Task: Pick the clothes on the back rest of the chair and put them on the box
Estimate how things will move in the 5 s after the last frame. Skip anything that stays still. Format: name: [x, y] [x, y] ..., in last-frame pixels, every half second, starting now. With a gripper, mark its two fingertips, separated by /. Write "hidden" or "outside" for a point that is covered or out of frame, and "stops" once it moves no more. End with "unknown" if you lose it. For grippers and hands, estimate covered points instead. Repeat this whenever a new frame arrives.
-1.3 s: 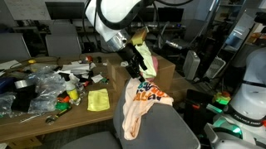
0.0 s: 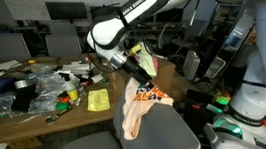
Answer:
peach printed t-shirt: [142, 101] [142, 101] [142, 101] [142, 101] [140, 99] [135, 88] [130, 76] [131, 63] [136, 54] [144, 52] [144, 54]
gripper: [151, 79]/[153, 86] [150, 79]/[152, 86] [150, 80]/[152, 87] [152, 82]/[153, 86] [151, 82]/[151, 83] [141, 74]/[141, 75] [136, 59]/[135, 60] [138, 45]/[137, 45] [144, 36]/[142, 37] [155, 36]/[153, 36] [158, 41]/[157, 41]

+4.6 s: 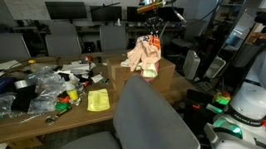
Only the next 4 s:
peach printed t-shirt: [145, 52] [144, 55] [144, 57] stops
gripper: [156, 37]/[155, 37] [158, 41]/[155, 42] [159, 43]/[149, 46] [160, 48]/[147, 53] [167, 57]/[155, 64] [173, 63]/[162, 69] [176, 66]/[166, 71] [172, 57]/[163, 61] [175, 49]/[166, 53]

